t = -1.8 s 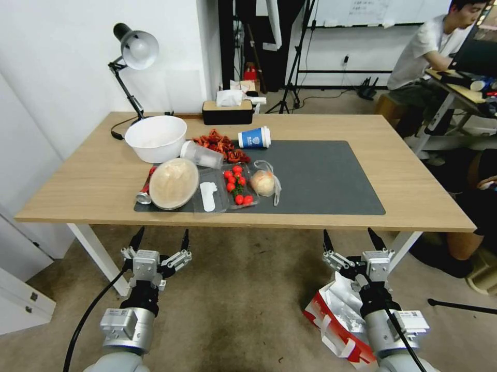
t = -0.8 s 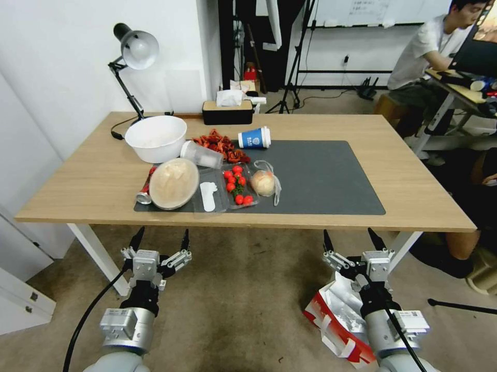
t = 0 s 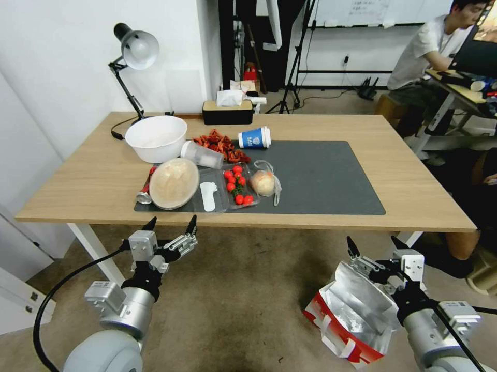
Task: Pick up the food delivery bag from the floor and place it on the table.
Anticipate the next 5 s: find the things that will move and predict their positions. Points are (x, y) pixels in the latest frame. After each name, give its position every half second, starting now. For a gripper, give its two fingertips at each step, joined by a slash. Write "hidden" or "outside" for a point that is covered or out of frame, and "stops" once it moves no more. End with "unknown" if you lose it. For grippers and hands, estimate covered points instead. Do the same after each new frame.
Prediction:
red and white delivery bag: (350, 317) (350, 317) (351, 316) (352, 315) (355, 313) (357, 312) (359, 311) (361, 308) (364, 306) (367, 304) (370, 301)
robot's left gripper: (158, 217)/(196, 216) (157, 215)/(196, 214) (159, 217)/(197, 215) (160, 218)/(198, 216) (163, 222)/(200, 220) (163, 227)/(201, 224) stops

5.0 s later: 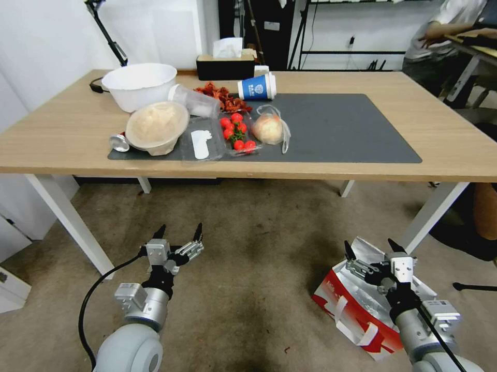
red and white delivery bag: (370, 301) (374, 299) (377, 297) (379, 294) (382, 292) (385, 290) (388, 287) (391, 283) (394, 281) stops
robot's left gripper: (167, 225)/(202, 224) (168, 225)/(203, 224) (167, 223)/(202, 222) (169, 224)/(203, 223) (171, 225)/(206, 224) (169, 225)/(204, 224) (169, 225)/(204, 225) (172, 225)/(206, 225) (171, 224)/(206, 225) (172, 222)/(207, 223) (174, 213)/(212, 216)
robot's right gripper: (388, 240)/(346, 242) (388, 240)/(347, 242) (389, 241)/(347, 242) (390, 241)/(347, 243) (390, 241)/(347, 243) (390, 240)/(347, 243) (390, 240)/(347, 243) (388, 240)/(345, 242) (388, 240)/(345, 243) (403, 233)/(359, 238) (433, 232)/(392, 245)

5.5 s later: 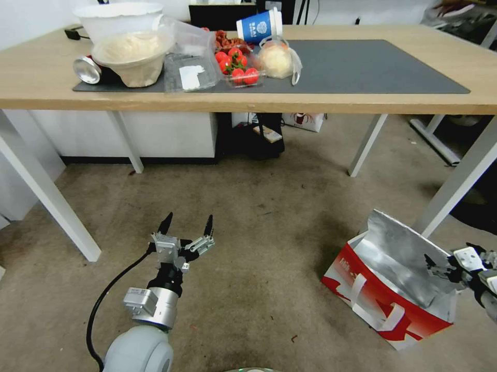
red and white delivery bag: (393, 281) (393, 282) (392, 282) (392, 283) (392, 284) (390, 284) (377, 292) (351, 302) (329, 309) (326, 309) (322, 309)
robot's left gripper: (174, 213)/(212, 215) (176, 216)/(214, 218) (182, 216)/(219, 219) (179, 215)/(217, 218) (176, 211)/(213, 215) (171, 208)/(209, 210) (164, 206)/(203, 208) (133, 209)/(176, 207) (121, 205)/(166, 204) (116, 205)/(163, 202) (95, 207)/(144, 201)
robot's right gripper: (468, 245)/(427, 256) (473, 251)/(432, 258) (474, 260)/(434, 267) (454, 263)/(418, 270) (441, 267)/(417, 272) (426, 269)/(422, 270) (403, 262)/(403, 262) (365, 247)/(365, 247) (353, 228)/(353, 228) (356, 226)/(356, 226) (348, 233)/(348, 233)

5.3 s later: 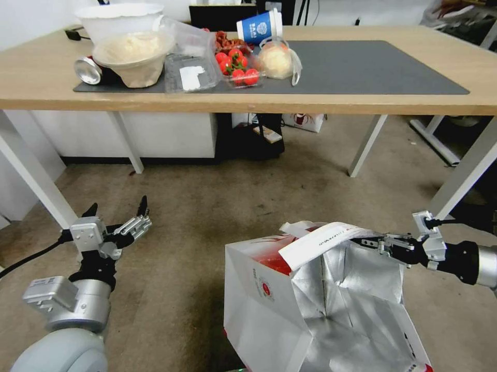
red and white delivery bag: (320, 309) (326, 309) (332, 310) (331, 309) (330, 307) (331, 304) (330, 301) (330, 303) stops
robot's right gripper: (347, 237)/(347, 237) (351, 237)/(351, 237) (351, 237)/(351, 237) (351, 234)/(351, 234) (351, 233)/(351, 234) (352, 230)/(352, 230) (353, 227)/(353, 228) (352, 230)/(352, 230) stops

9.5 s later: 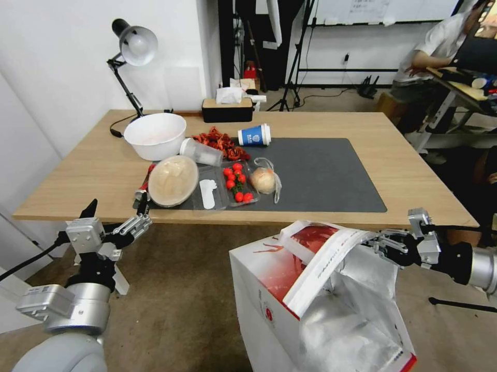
red and white delivery bag: (320, 308) (318, 277) (351, 198) (384, 120) (369, 134) (354, 148) (352, 146) (361, 137) (366, 140) (377, 145) (378, 146)
robot's left gripper: (98, 200)/(146, 193) (97, 202)/(145, 196) (98, 202)/(147, 196) (124, 197)/(169, 194) (128, 198)/(173, 197) (124, 200)/(171, 199) (137, 208)/(182, 208) (139, 208)/(184, 209) (138, 208)/(183, 208) (142, 206)/(186, 207) (131, 206)/(177, 206)
robot's right gripper: (344, 233)/(344, 233) (361, 192)/(361, 192) (441, 93)/(441, 93) (475, 79)/(475, 79) (446, 112)/(446, 112) (414, 125)/(414, 125) (409, 128)/(410, 117) (411, 129)/(417, 103) (426, 119)/(434, 89) (441, 138)/(416, 128) (453, 156)/(409, 166)

